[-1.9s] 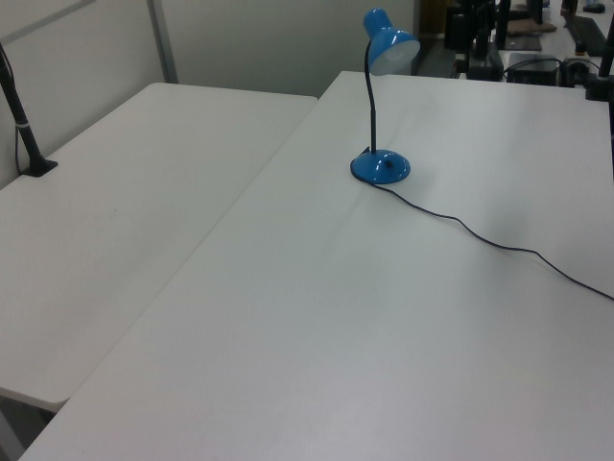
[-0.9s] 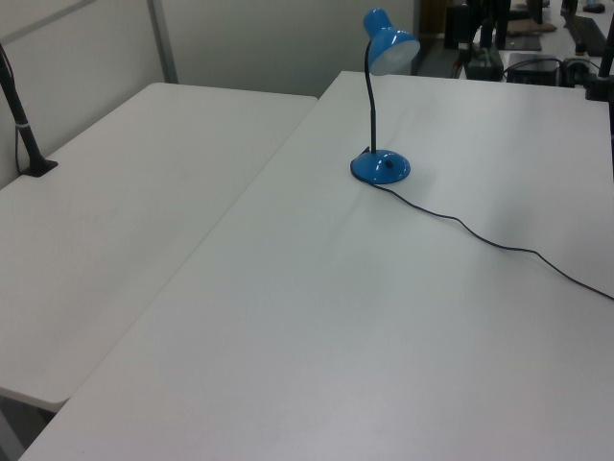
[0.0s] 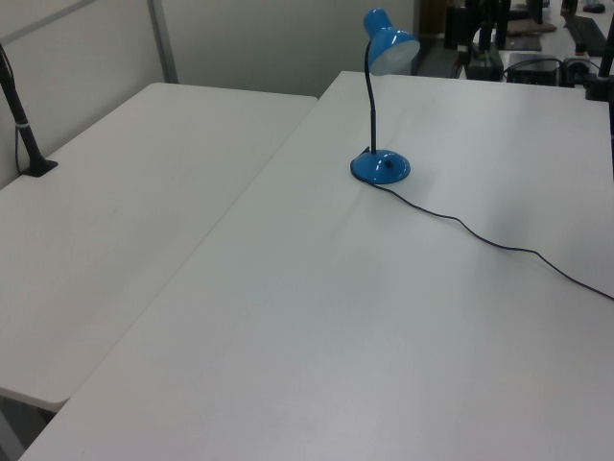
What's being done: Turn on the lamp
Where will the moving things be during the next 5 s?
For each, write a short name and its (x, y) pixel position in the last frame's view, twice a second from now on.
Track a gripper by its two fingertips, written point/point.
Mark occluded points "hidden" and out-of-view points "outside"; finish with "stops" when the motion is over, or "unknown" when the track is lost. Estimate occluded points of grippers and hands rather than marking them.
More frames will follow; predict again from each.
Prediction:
gripper: (484, 50)/(465, 64) (484, 51)/(465, 64) (460, 69)/(456, 72) (428, 106)/(427, 107) (411, 131)/(411, 131) (397, 150)/(397, 150) (394, 157)/(393, 157) (392, 163)/(391, 164) (389, 155)/(389, 155) stops

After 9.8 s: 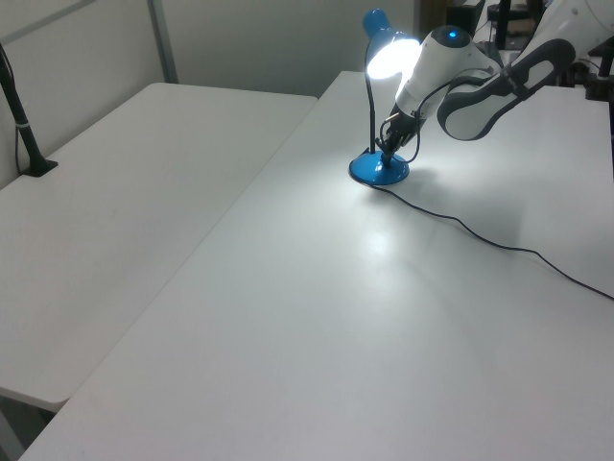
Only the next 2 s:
gripper: (385, 159)/(385, 159) (392, 150)/(392, 150) (415, 144)/(415, 144) (459, 119)/(446, 126) (475, 71)/(456, 85)

